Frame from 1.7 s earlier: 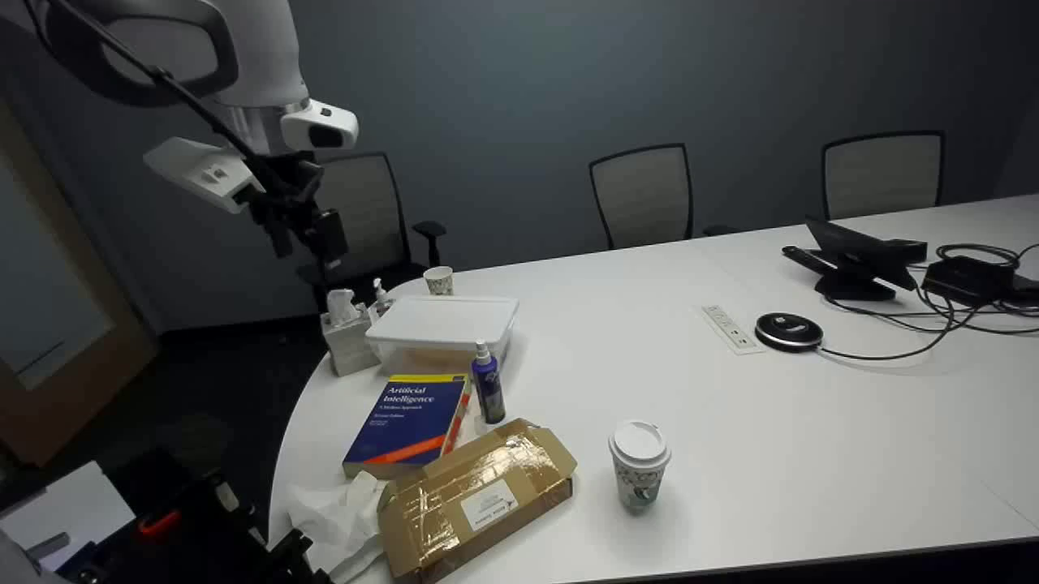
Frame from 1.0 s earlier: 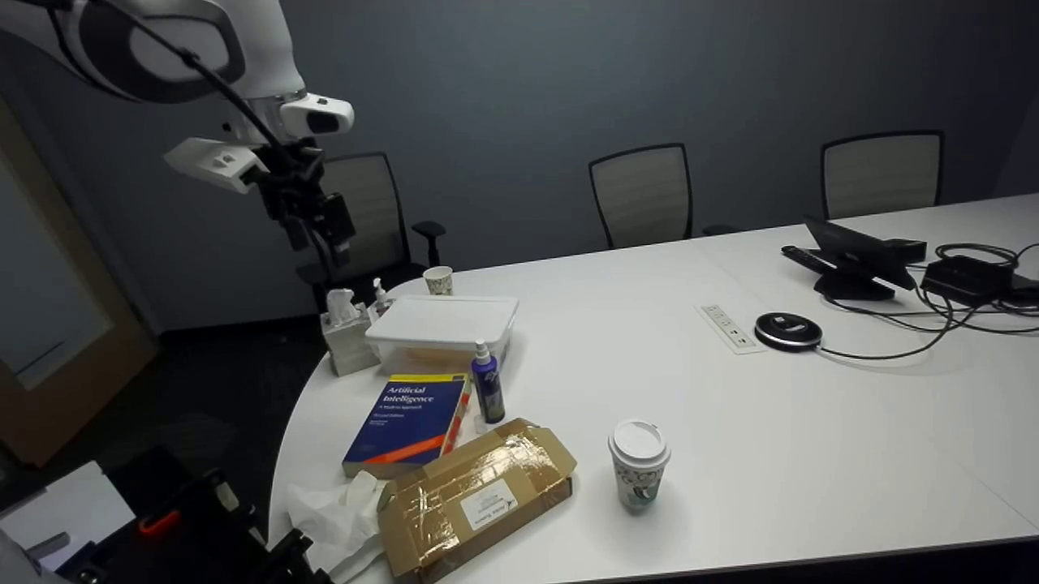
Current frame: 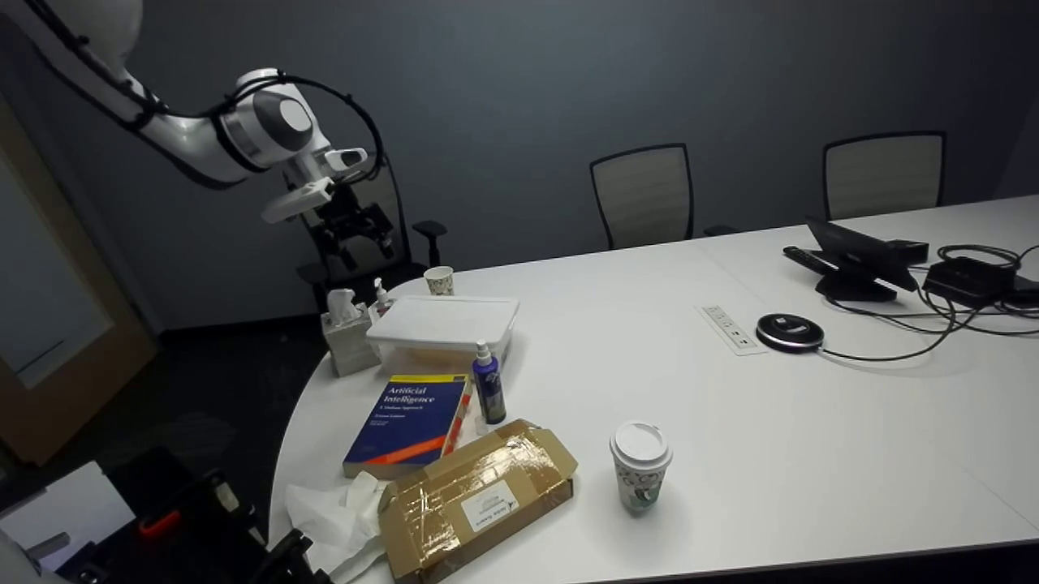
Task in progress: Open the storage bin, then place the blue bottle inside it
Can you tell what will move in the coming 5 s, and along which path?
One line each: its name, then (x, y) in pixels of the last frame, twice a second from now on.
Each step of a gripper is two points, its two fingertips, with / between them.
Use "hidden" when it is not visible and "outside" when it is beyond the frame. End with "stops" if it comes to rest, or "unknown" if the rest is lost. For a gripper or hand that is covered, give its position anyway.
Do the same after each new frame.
white storage bin lid: (445, 321) (445, 321) (445, 321) (445, 321) (445, 321) (445, 321) (447, 320) (456, 318) (469, 315) (482, 314) (500, 311)
gripper: (390, 257)/(356, 268) (396, 274)/(363, 284) (406, 291)/(373, 302) (400, 306)/(368, 314) (400, 316)/(368, 325) (400, 318)/(368, 326) (405, 319)/(373, 327) (413, 316)/(383, 325) (428, 315)/(399, 324) (442, 322)/(413, 329) (459, 325)/(430, 331)

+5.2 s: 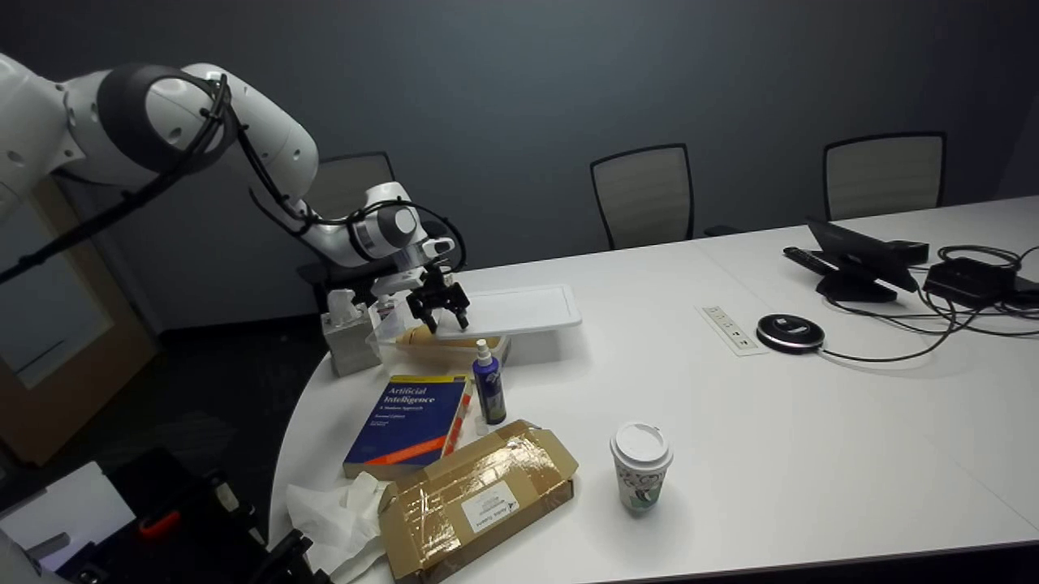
white storage bin lid: (508, 310) (527, 320) (545, 331) (575, 341) stops
gripper: (465, 326)/(437, 331) (481, 327)/(454, 331) (480, 321)/(453, 322) (478, 313)/(456, 308) (479, 354)/(463, 340) (476, 363)/(461, 346) (481, 363)/(465, 345) (484, 360)/(469, 342) (486, 363)/(477, 350) (487, 363)/(482, 357) (488, 354)/(483, 349)

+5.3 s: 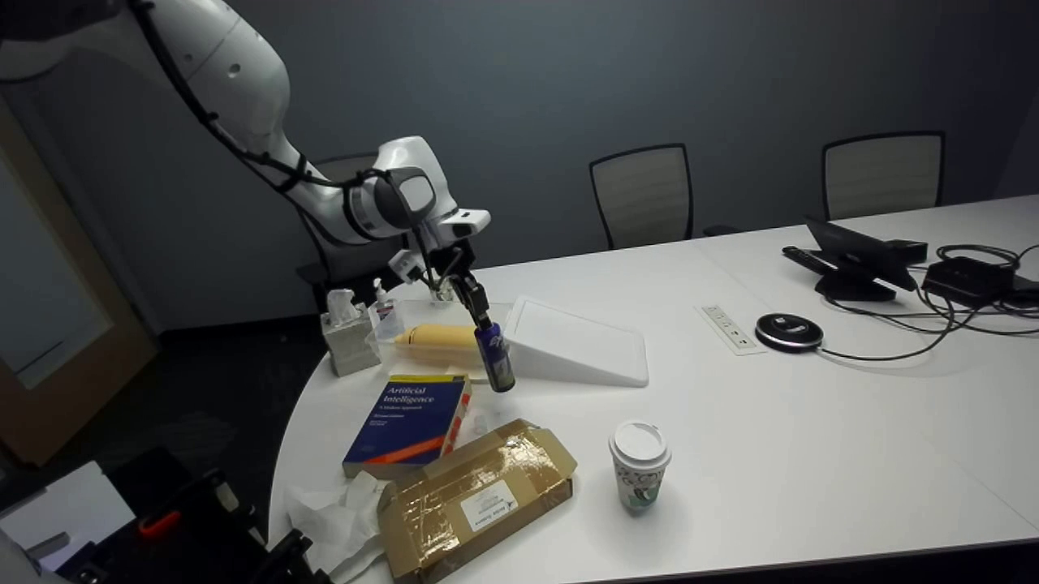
blue spray bottle: (494, 354) (460, 300) (408, 290) (396, 295) (390, 303) (390, 311) (394, 324) (397, 337) (404, 343) (414, 344) (415, 344)
gripper: (488, 329)/(482, 324) (452, 270)/(445, 269) (398, 258)/(390, 258) (379, 281)/(370, 282) (377, 280)/(367, 281) (382, 286)/(373, 287) (388, 299)/(379, 301) (389, 317)/(380, 317) (396, 321)/(388, 321) (410, 314)/(393, 315) (421, 301)/(397, 303)

